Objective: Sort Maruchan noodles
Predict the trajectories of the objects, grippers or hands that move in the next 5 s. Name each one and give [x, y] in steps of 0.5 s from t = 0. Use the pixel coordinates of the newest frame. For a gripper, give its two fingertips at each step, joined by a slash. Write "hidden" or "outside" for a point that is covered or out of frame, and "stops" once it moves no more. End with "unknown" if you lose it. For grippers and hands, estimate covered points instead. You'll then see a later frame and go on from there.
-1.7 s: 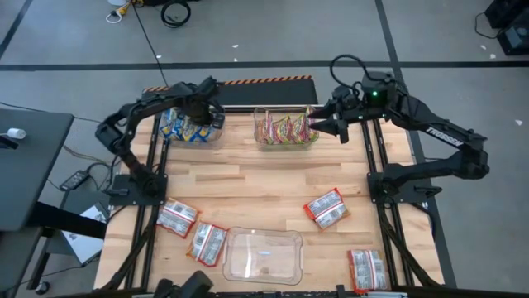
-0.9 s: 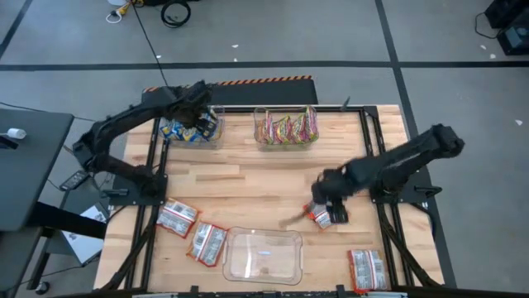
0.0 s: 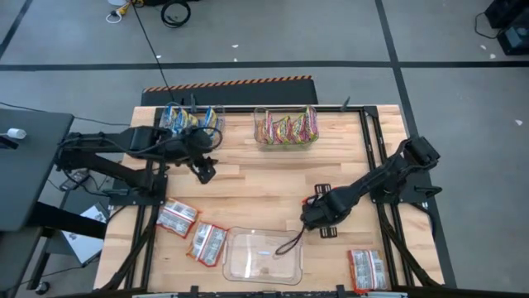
orange Maruchan noodle packet: [326, 209] [301, 193] [285, 190] [281, 196] [272, 199] [261, 219] [251, 239] [243, 251] [244, 251] [244, 238] [242, 240]
clear plastic bin: [263, 256] [263, 256] [263, 256] [263, 256] [263, 256] [263, 256] [263, 256] [264, 255] [266, 249] [268, 242] [266, 241]
robot's left gripper: [212, 151]/[219, 161] [226, 149]/[231, 162] [270, 167]/[263, 189] [275, 197]/[260, 217] [276, 192]/[268, 205] [272, 206]/[269, 212] [242, 245]/[243, 249] [237, 263]/[241, 266] [235, 255]/[240, 256] [235, 243]/[240, 244] [234, 247]/[239, 248]
robot's right gripper: [320, 213]/[320, 212] [296, 189]/[296, 189] [296, 184]/[295, 184] [286, 192]/[286, 192] [277, 175]/[277, 175] [287, 175]/[281, 164] [314, 202]/[315, 193] [328, 239]/[330, 228] [345, 260]/[346, 248] [346, 264]/[347, 252] [341, 260]/[342, 248]

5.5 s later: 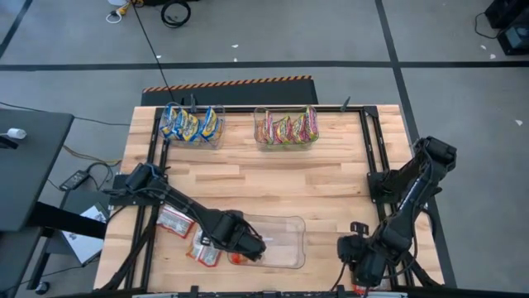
orange Maruchan noodle packet: [367, 271] [367, 271] [364, 267] [357, 256] [350, 246] [341, 239] [333, 229] [330, 224] [311, 211] [280, 193] [264, 205]
robot's left gripper: [230, 244]/[240, 246] [246, 231]/[256, 236] [270, 210]/[278, 219] [280, 195]/[286, 208] [310, 202]/[309, 227] [326, 205]/[316, 230] [332, 213]/[321, 237] [334, 213]/[324, 236] [325, 202]/[322, 212] [281, 181]/[286, 188] [258, 204]/[266, 205]
robot's right gripper: [349, 265]/[349, 253] [369, 280]/[365, 267] [370, 279]/[365, 269] [365, 275]/[365, 275] [356, 243]/[355, 242] [351, 231]/[350, 231] [339, 222]/[339, 221] [332, 211]/[332, 211] [332, 199]/[329, 193] [347, 164]/[345, 155] [341, 179]/[340, 169]

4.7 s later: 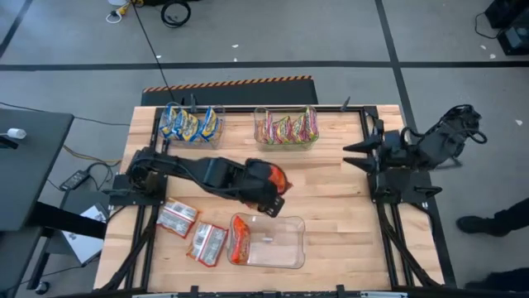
orange Maruchan noodle packet: [267, 185] [261, 219] [251, 237] [250, 238] [246, 238] [247, 238] [247, 238] [248, 238] [251, 238] [270, 243] [268, 243]
robot's left gripper: [266, 188]/[273, 193] [257, 220]/[266, 221] [252, 237]/[260, 236] [243, 238]/[251, 236] [239, 238]/[248, 237] [236, 239]/[248, 239] [235, 237]/[247, 237] [227, 243]/[239, 246] [234, 247]/[244, 252] [288, 229]/[293, 236] [288, 235]/[289, 244]
robot's right gripper: [343, 159]/[343, 149] [339, 191]/[338, 181] [336, 199]/[334, 190] [332, 194]/[332, 185] [332, 193]/[331, 184] [337, 197]/[335, 188] [343, 204]/[340, 195] [346, 206]/[344, 198] [344, 225]/[341, 217] [334, 229]/[332, 221] [334, 230]/[333, 222]

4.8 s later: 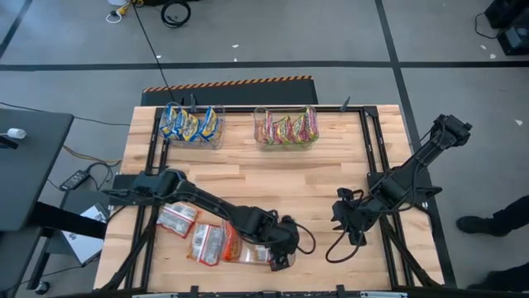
orange Maruchan noodle packet: [268, 243] [268, 243] [267, 243] [267, 243] [276, 243] [291, 244] [288, 241] [284, 238] [287, 235] [289, 231] [290, 228]
clear plastic bin: [258, 239] [258, 239] [258, 239] [258, 239] [258, 239] [258, 239] [258, 239] [259, 239] [261, 236] [264, 232] [265, 230]
robot's left gripper: [284, 238]/[286, 247] [283, 236]/[283, 245] [279, 235]/[278, 242] [279, 235]/[279, 235] [295, 239]/[295, 239] [305, 240]/[305, 240] [302, 237]/[302, 237] [296, 234]/[296, 235] [296, 224]/[296, 224] [296, 223]/[296, 226] [296, 220]/[296, 229]
robot's right gripper: [334, 230]/[332, 222] [333, 231]/[332, 223] [333, 232]/[332, 225] [336, 235]/[335, 227] [336, 235]/[335, 227] [340, 240]/[339, 233] [340, 240]/[340, 233] [339, 241]/[340, 235] [331, 233]/[333, 227] stops

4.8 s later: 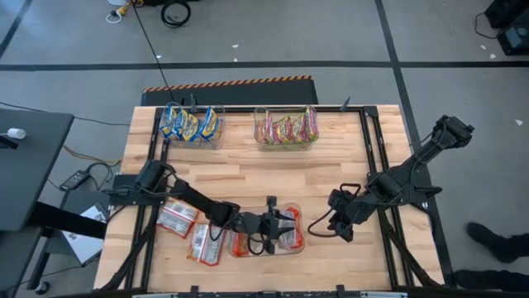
orange Maruchan noodle packet: [206, 243] [206, 243] [206, 243] [206, 243] [205, 243] [203, 243] [203, 243] [203, 243] [200, 241] [191, 238] [188, 236]
robot's left gripper: [296, 220]/[296, 228] [283, 221]/[283, 231] [214, 232]/[215, 242] [224, 242]/[221, 253] [219, 244]/[216, 253] [215, 249]/[215, 249] [204, 251]/[200, 259] [207, 246]/[197, 261] [212, 236]/[204, 252] [201, 238]/[197, 247] [197, 238]/[197, 238]
robot's right gripper: [328, 229]/[330, 223] [329, 228]/[330, 221] [324, 215]/[324, 207] [326, 218]/[326, 207] [330, 222]/[330, 210] [332, 227]/[332, 215] [336, 242]/[331, 230] [338, 234]/[336, 222] [333, 229]/[331, 216] stops

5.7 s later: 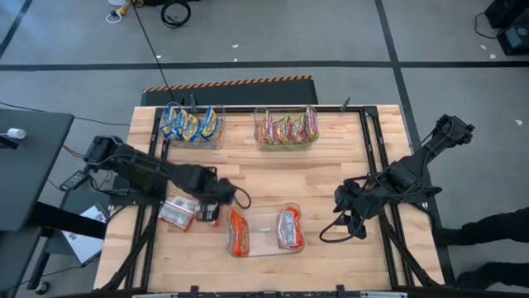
orange Maruchan noodle packet: [204, 204] [208, 211] [211, 215] [210, 209] [209, 203] [228, 198] [262, 193] [268, 202] [274, 214] [281, 224] [285, 224]
robot's left gripper: [213, 199]/[213, 199] [207, 215]/[206, 216] [210, 210]/[207, 222] [218, 208]/[213, 223] [213, 211]/[213, 211] [212, 195]/[212, 195] [255, 200]/[255, 200] [277, 218]/[277, 219] [262, 233]/[262, 234] [271, 222]/[272, 223] [281, 230]/[281, 230]
robot's right gripper: [335, 225]/[335, 213] [335, 225]/[335, 213] [333, 222]/[333, 211] [333, 222]/[333, 211] [333, 222]/[333, 211] [334, 225]/[334, 213] [341, 225]/[340, 213] [355, 232]/[353, 221] [372, 241]/[370, 231] [358, 232]/[357, 221] [353, 227]/[353, 217]

